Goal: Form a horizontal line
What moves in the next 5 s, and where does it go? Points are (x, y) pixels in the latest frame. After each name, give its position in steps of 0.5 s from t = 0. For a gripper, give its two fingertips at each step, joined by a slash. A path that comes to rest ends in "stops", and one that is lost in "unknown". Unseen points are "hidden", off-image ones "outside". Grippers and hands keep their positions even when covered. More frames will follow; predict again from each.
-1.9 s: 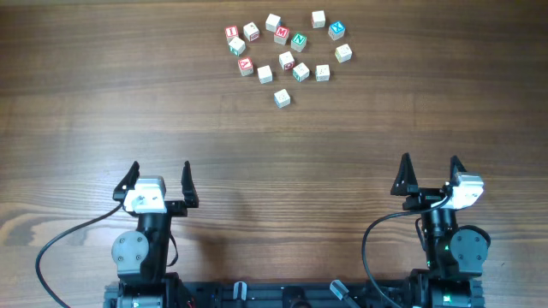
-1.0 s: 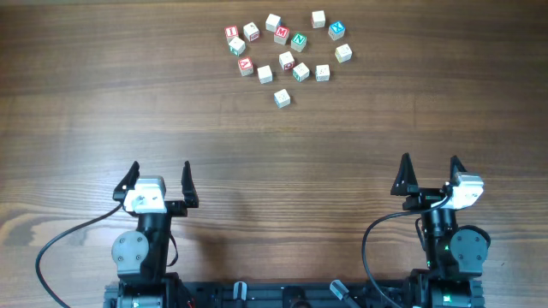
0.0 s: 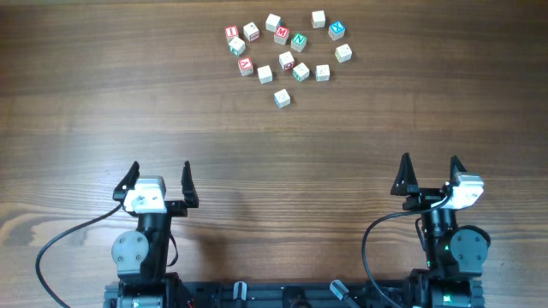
robot's left gripper: (138, 163)/(185, 163) (144, 163)/(191, 164) (146, 149)/(194, 154) (180, 122)/(217, 122) (195, 70)/(237, 61) (222, 63)/(255, 49) (231, 69)/(258, 57) (235, 66)/(250, 61) (233, 71)/(245, 67) (237, 73)/(249, 70) (268, 111)/(280, 110)

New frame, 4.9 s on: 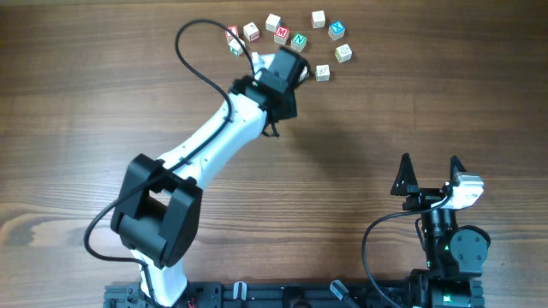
robot's left gripper: (267, 105)/(280, 104) (263, 121)/(275, 119) (264, 118)/(277, 116) (264, 118)/(278, 118) (255, 118)/(287, 118) (258, 80)/(299, 81) (225, 89)/(268, 85) (195, 114)/(238, 97) (201, 111)/(238, 88) (206, 130)/(234, 101) (204, 132)/(232, 103)
robot's right gripper: (406, 154)/(451, 156) (406, 154)/(451, 156) (406, 154)/(451, 156) (406, 154)/(451, 156) (406, 154)/(451, 156) (406, 154)/(451, 156) (406, 154)/(451, 156) (410, 150)/(425, 157) (381, 137)/(404, 143) (328, 80)/(361, 81) (281, 52)/(313, 43)

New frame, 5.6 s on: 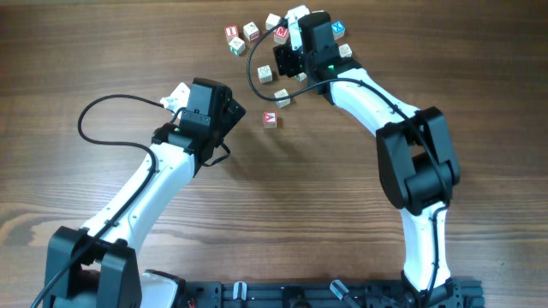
robot's left gripper: (203, 134)/(231, 105) (203, 134)/(231, 105) (203, 134)/(231, 105) (203, 134)/(231, 105) (203, 134)/(231, 105) (203, 134)/(231, 105) (203, 135)/(231, 105) (203, 135)/(231, 106) (186, 145)/(214, 115) stops
robot's right gripper: (277, 52)/(302, 41) (278, 57)/(298, 48) (278, 59)/(296, 52) (274, 61)/(289, 53) (275, 59)/(293, 51) (275, 62)/(293, 54) (281, 60)/(289, 56) (289, 56)/(298, 52) (309, 86)/(319, 83) (300, 114)/(309, 114) (281, 119)/(296, 119)

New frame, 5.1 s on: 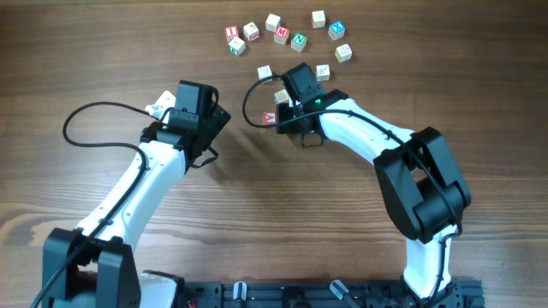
green letter N block: (299, 42) (299, 42) (299, 42) hidden hidden hidden hidden hidden (299, 22) (298, 13) hidden
robot's left gripper: (188, 145)/(215, 114) (188, 145)/(215, 114) (190, 142)/(217, 111) (211, 131)/(240, 103) (201, 134)/(231, 105) stops
robot's right gripper: (280, 121)/(298, 121) (281, 106)/(318, 105) (291, 38)/(334, 33) (290, 25)/(329, 22) (283, 32)/(312, 32) (288, 33)/(310, 34) (289, 37)/(311, 38) (290, 41)/(311, 42) (297, 42)/(308, 43) (285, 34)/(311, 34) (262, 16)/(291, 14)

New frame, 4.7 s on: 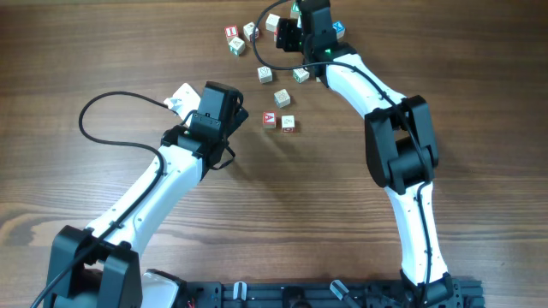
red letter M block: (282, 35) hidden hidden hidden hidden hidden hidden hidden hidden hidden (312, 109)
robot's left gripper: (200, 134)/(230, 106) (200, 134)/(230, 106) (200, 134)/(230, 106) (200, 134)/(230, 106) (200, 134)/(230, 106) (198, 135)/(228, 107) (197, 135)/(227, 107) (197, 136)/(227, 108) (194, 137)/(224, 109) (194, 138)/(224, 109) (187, 142)/(215, 111)
robot's right gripper: (278, 25)/(306, 24) (259, 20)/(288, 18) (269, 34)/(291, 33) (273, 37)/(293, 36) (281, 39)/(293, 37) (288, 44)/(299, 42) (306, 44)/(317, 42) (315, 92)/(327, 90) (311, 116)/(321, 116) (295, 124)/(328, 128) (305, 81)/(314, 82)

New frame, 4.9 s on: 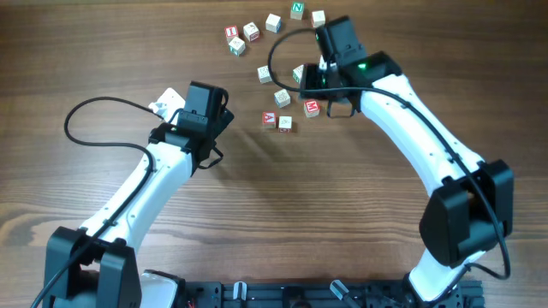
red letter M block: (312, 109) (312, 109) (312, 110) (312, 110) (312, 110) (312, 110) hidden hidden hidden (306, 123) (306, 125)
white picture block: (283, 98) (281, 97) (279, 95) (276, 86) stops
robot's left gripper: (187, 141)/(215, 111) (187, 142)/(216, 112) (187, 142)/(216, 112) (187, 142)/(216, 112) (187, 142)/(216, 112) (187, 142)/(216, 112) (187, 142)/(216, 112) (200, 138)/(221, 117) (233, 116)/(233, 116) (240, 120)/(240, 120) (242, 120)/(242, 120)
robot's right gripper: (305, 83)/(319, 84) (286, 104)/(289, 104) (282, 102)/(285, 102) (283, 94)/(293, 94) (292, 93)/(324, 88) (302, 104)/(320, 101) (308, 107)/(317, 106) (306, 117)/(315, 117) (305, 120)/(314, 120) (305, 121)/(314, 121) (301, 123)/(314, 124)

